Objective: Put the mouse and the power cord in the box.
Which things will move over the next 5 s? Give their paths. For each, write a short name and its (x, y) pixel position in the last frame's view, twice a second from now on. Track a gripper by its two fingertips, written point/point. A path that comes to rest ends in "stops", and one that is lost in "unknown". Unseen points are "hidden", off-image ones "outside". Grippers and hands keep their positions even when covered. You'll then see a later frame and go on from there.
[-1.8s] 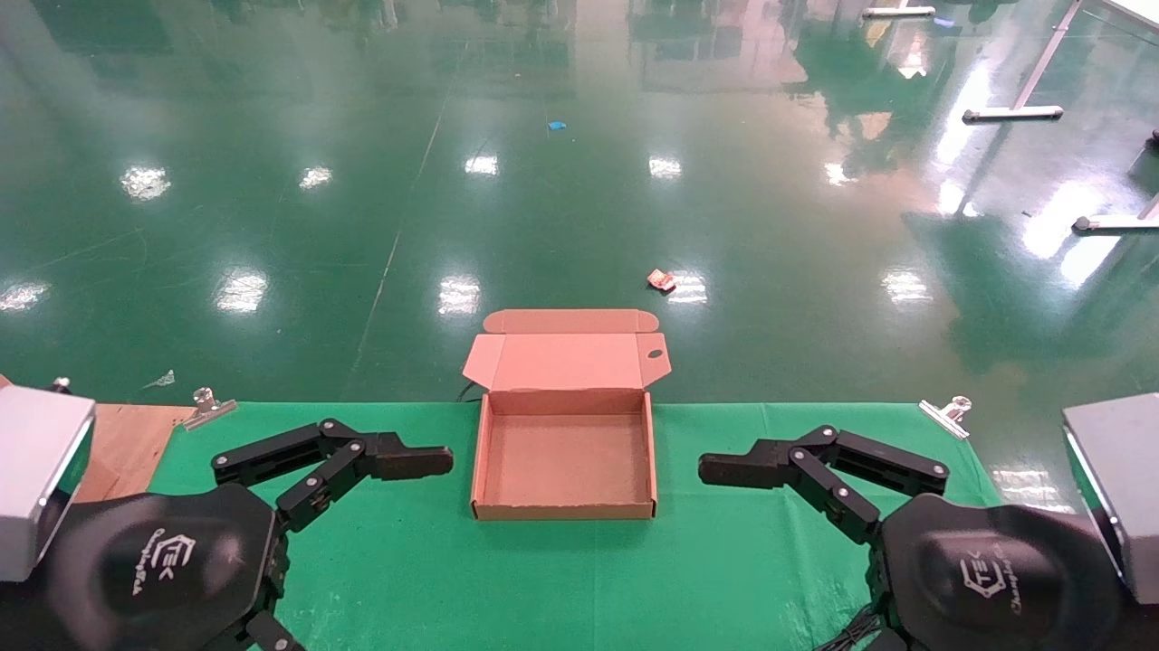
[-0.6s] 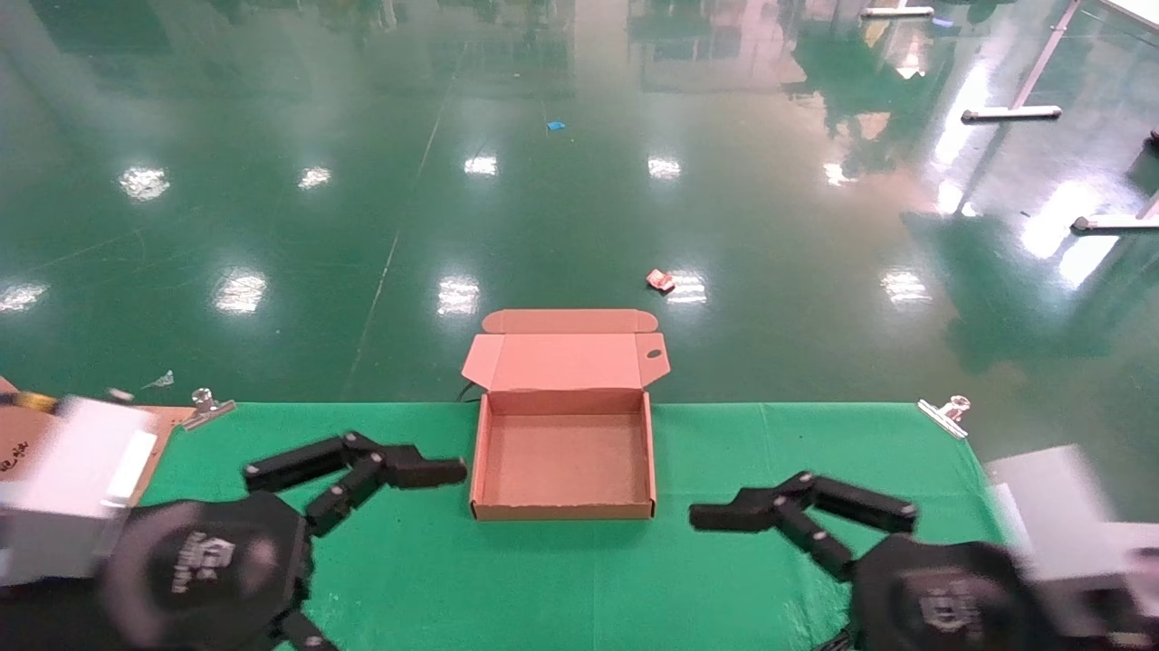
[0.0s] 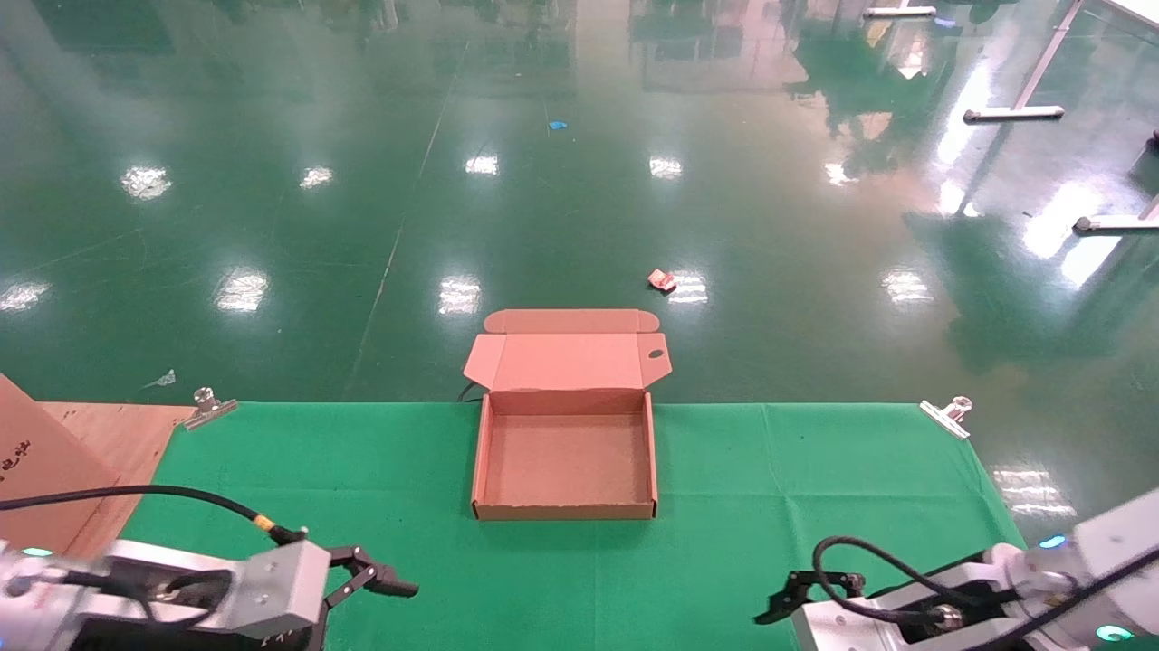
black computer mouse: hidden (991, 626) (991, 626) (991, 626) (991, 626) (989, 627) (981, 627) (872, 569) (758, 465) (701, 432) (696, 451)
bundled black power cord: hidden hidden hidden hidden hidden hidden hidden (326, 565) (405, 424) (480, 370) (526, 382)
robot's left gripper: outside/(409, 605) outside/(328, 642) outside/(301, 648) outside outside outside outside (305, 583)/(312, 566) (394, 415)/(400, 400) (456, 376)/(462, 361) (544, 345)/(546, 332)
robot's right gripper: outside/(762, 647) outside/(817, 617) outside/(814, 624) outside/(820, 620) outside/(834, 629) outside outside/(845, 648) (824, 544)/(820, 537) (738, 403)/(735, 396) (707, 382)/(704, 375) (699, 394)/(696, 387)

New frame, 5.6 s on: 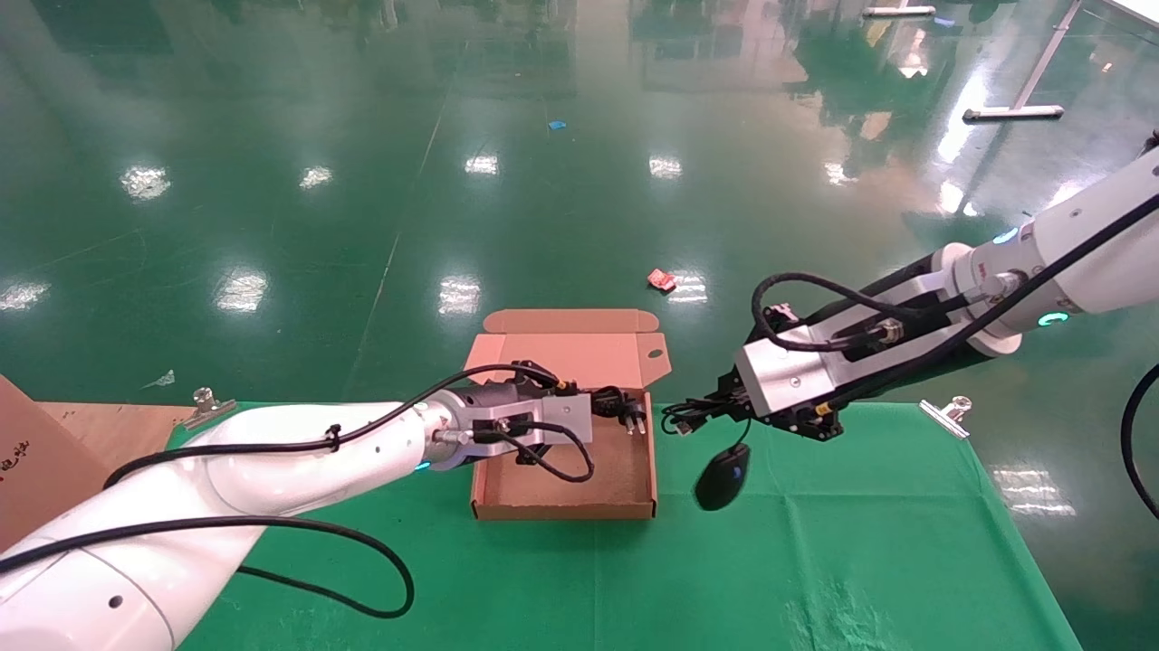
black computer mouse: (723, 476) (699, 503) (681, 476) (607, 471) (602, 475) (596, 478) (576, 479) stops
bundled black power cord: (576, 401) (579, 439) (572, 448) (572, 447) (572, 444) stops
robot's left gripper: (568, 405)/(569, 393) (571, 406)/(571, 388) (557, 409)/(554, 368) (453, 434)/(451, 368) (386, 459)/(380, 386) (383, 460)/(376, 386) (394, 460)/(386, 385) (432, 465)/(415, 383) (454, 481)/(433, 388) (455, 532)/(440, 414) (430, 642)/(433, 479)
robot's right gripper: (722, 424)/(719, 417) (702, 435)/(699, 428) (644, 422)/(641, 415) (577, 410)/(574, 404) (567, 429)/(565, 423) (580, 450)/(578, 441) (578, 470)/(571, 444) (562, 534)/(565, 473) (565, 562)/(583, 476) (611, 585)/(632, 475) outside/(707, 511)

